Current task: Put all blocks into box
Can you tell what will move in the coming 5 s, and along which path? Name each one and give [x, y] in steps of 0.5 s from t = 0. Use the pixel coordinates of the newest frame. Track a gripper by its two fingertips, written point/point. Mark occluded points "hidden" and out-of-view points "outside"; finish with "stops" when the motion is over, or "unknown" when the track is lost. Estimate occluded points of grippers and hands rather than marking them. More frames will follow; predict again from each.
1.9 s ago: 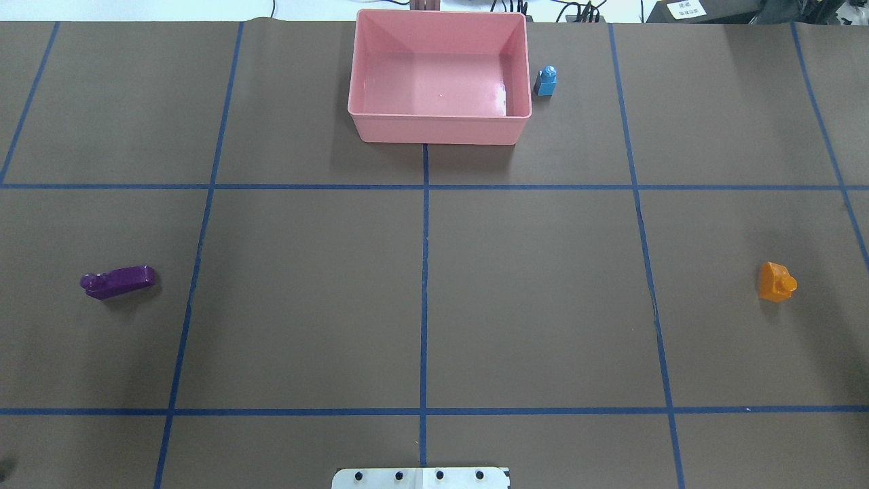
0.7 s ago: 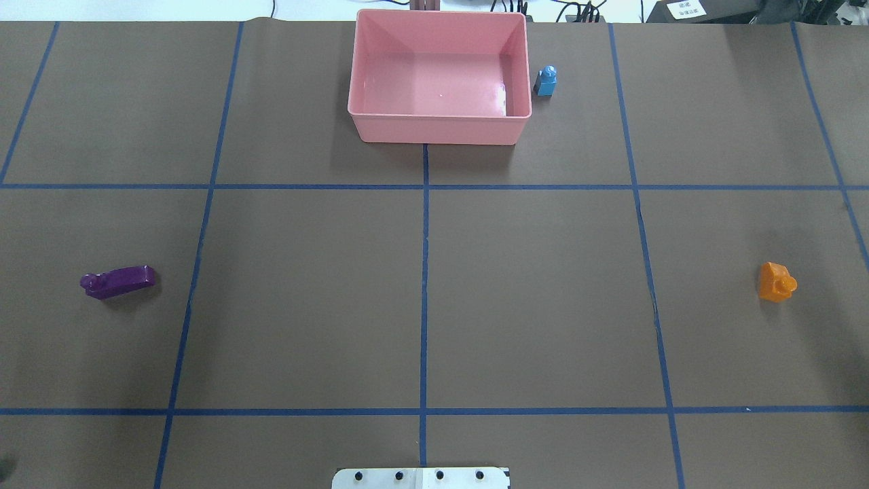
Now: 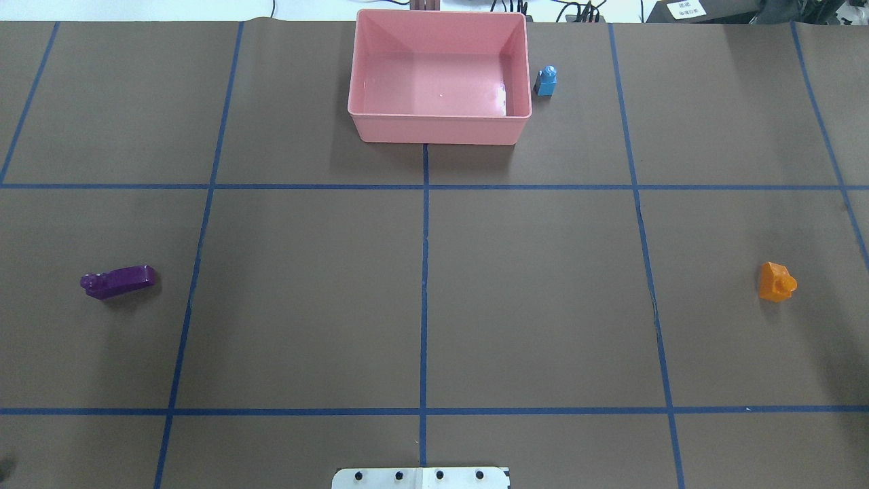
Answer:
purple block: [119, 281] [119, 281] [119, 281] [120, 281] [122, 272] [195, 223] [274, 170] [353, 110] [402, 76] [406, 86] [406, 100]
robot's left gripper: outside [60, 237]/[92, 266] [92, 255]/[115, 294] [116, 263]/[136, 300] [129, 268]/[137, 282] [174, 224]/[187, 234] [280, 158]/[298, 162] [378, 86]/[397, 88] [399, 61]/[417, 63] [399, 65]/[416, 68] [391, 60]/[428, 66]
robot's right gripper: outside outside outside [866, 277]/outside [865, 277]/outside [856, 281]/outside [820, 292]/outside [787, 277]/[838, 279] [757, 277]/[808, 279] [744, 281]/[794, 282] [744, 282]/[793, 282]

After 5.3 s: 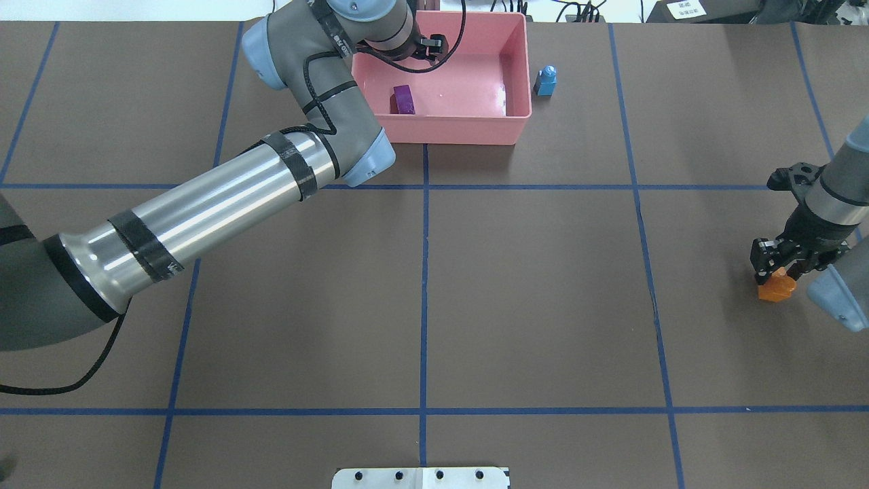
orange block: [777, 283] [696, 198] [610, 113] [512, 54] [464, 83] [449, 101] stops
long blue block: hidden hidden hidden hidden hidden hidden hidden hidden [1, 466] [39, 418] [103, 335]
robot's left gripper: [391, 56]/[431, 61] [372, 58]/[420, 62] [273, 120]/[320, 133] [131, 204]/[178, 226] outside/[48, 310] outside outside outside outside outside/[4, 475] [102, 321]/[113, 332]
robot's right gripper: [754, 281]/[788, 281] [733, 231]/[753, 231] [601, 105]/[620, 110] [498, 45]/[515, 52] [453, 55]/[480, 65] [436, 31]/[483, 50] [480, 33]/[527, 55] [525, 64]/[570, 84] [573, 88]/[618, 106] [669, 126]/[714, 140] [783, 211]/[832, 218]

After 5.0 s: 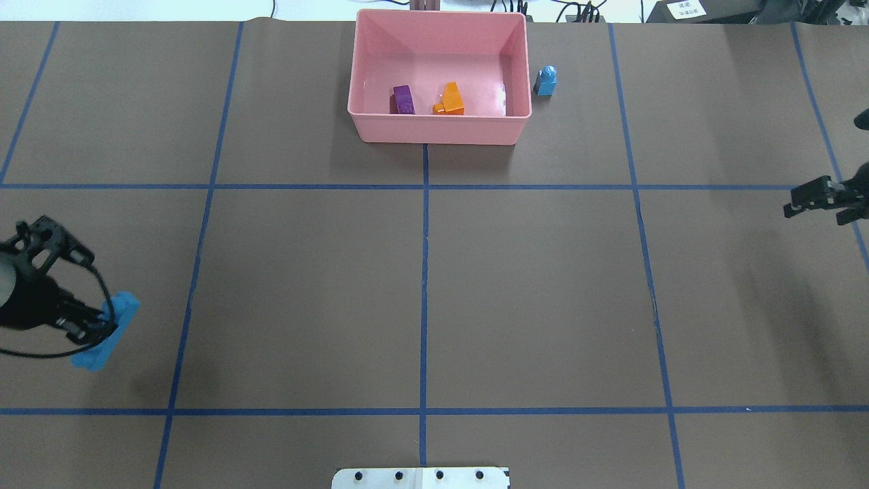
long blue block: [106, 331] [217, 204] [321, 127] [391, 65] [417, 31] [417, 46] [417, 61] [417, 72] stops
green block: hidden hidden hidden hidden hidden hidden hidden hidden hidden [805, 212] [638, 104]
robot's left gripper: [107, 314]/[118, 325] [214, 190]/[229, 197] [336, 95]/[354, 97] [396, 25]/[413, 24] [409, 12]/[425, 12] [409, 19]/[436, 19] [403, 23]/[455, 18] [316, 66]/[367, 68] [164, 115]/[213, 131] [41, 151]/[90, 173] outside
robot's right gripper: [788, 214]/[837, 221] outside outside outside outside outside outside outside outside [801, 212]/[817, 214] [621, 96]/[639, 101]

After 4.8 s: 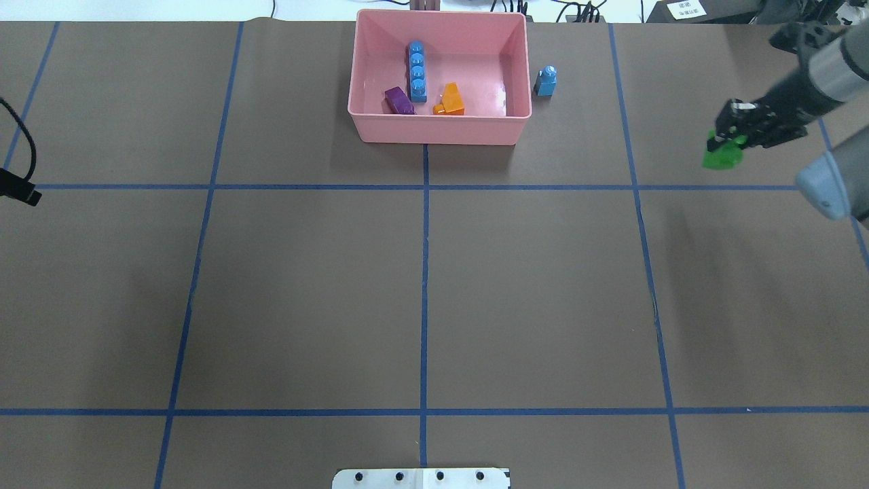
green block: [724, 149] [567, 73] [477, 62] [439, 90] [432, 99] stops
robot's left gripper: outside/[36, 201] outside outside outside outside outside outside outside outside stops
robot's right gripper: [712, 149]/[729, 153] [547, 63]/[566, 69] [457, 57]/[474, 64] [459, 36]/[497, 53] [550, 21]/[594, 40] [561, 59]/[603, 75] [548, 78]/[589, 92] [540, 80]/[581, 93] [535, 84]/[575, 96] [543, 90]/[566, 97] [556, 81]/[556, 81]

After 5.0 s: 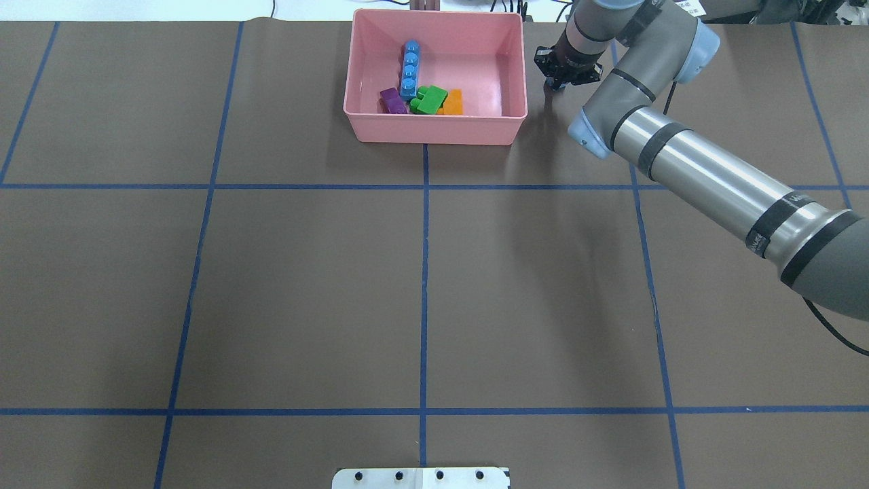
small blue block: [555, 80] [559, 75] [559, 75] [559, 75] [559, 75] [559, 75] [548, 45] [513, 11] [463, 77] [456, 87] [456, 87]
robot's right gripper: [556, 81]/[556, 81] [554, 72]/[565, 75] [549, 66]/[589, 67] [549, 76]/[592, 75] [545, 77]/[584, 75] [544, 79]/[574, 78] [540, 52]/[556, 51] [506, 11]/[524, 13] [443, 54]/[477, 60] [449, 88]/[502, 97] [577, 155]/[636, 162]

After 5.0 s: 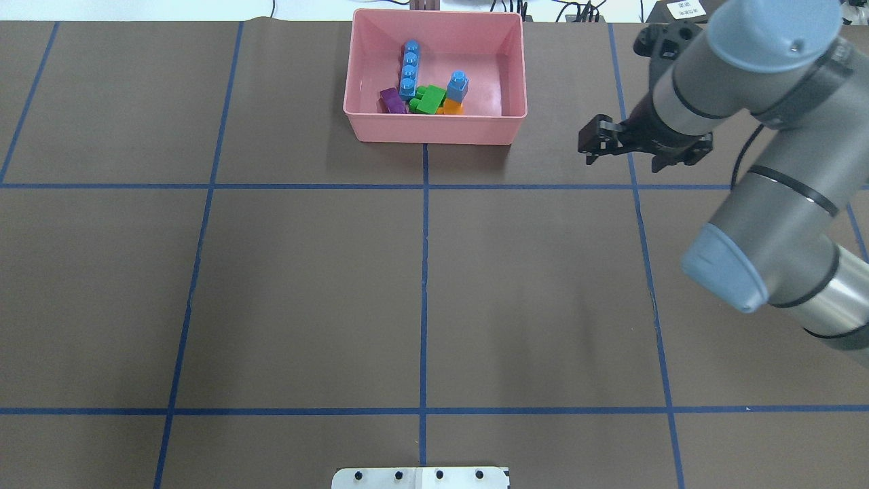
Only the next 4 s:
robot's right gripper: [584, 156]/[643, 164] [762, 171]/[826, 170] outside outside outside stops

